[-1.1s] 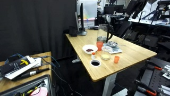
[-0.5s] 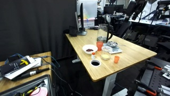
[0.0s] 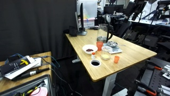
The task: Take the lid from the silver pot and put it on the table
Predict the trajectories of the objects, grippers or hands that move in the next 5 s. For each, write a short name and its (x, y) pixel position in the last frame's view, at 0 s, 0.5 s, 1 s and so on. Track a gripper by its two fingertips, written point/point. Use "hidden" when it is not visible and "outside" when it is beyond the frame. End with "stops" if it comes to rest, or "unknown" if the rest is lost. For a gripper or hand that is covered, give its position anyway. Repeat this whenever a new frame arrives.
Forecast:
gripper: (132, 20)/(125, 22) (130, 25)/(121, 27) (130, 25)/(121, 27) (128, 27)/(119, 28) (125, 31)/(115, 31) (124, 31)/(114, 32) (123, 32)/(114, 33) (120, 37)/(111, 37) (118, 40)/(110, 40) (117, 40)/(109, 40) (117, 42)/(110, 42)

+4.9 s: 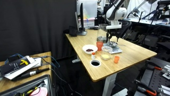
silver pot lid: (112, 43) (112, 43) (112, 43) (112, 43) (112, 39) (119, 42) (120, 47) (119, 51) (118, 54) stops
gripper: (117, 42)/(110, 42) (116, 43)/(110, 43) (113, 43)/(112, 43) (112, 42)/(112, 42) (112, 38)/(111, 38) (119, 42)/(119, 42) (123, 49)/(123, 49) (120, 55)/(120, 55) (121, 55)/(117, 54) (124, 53)/(116, 51) (125, 51)/(116, 49)

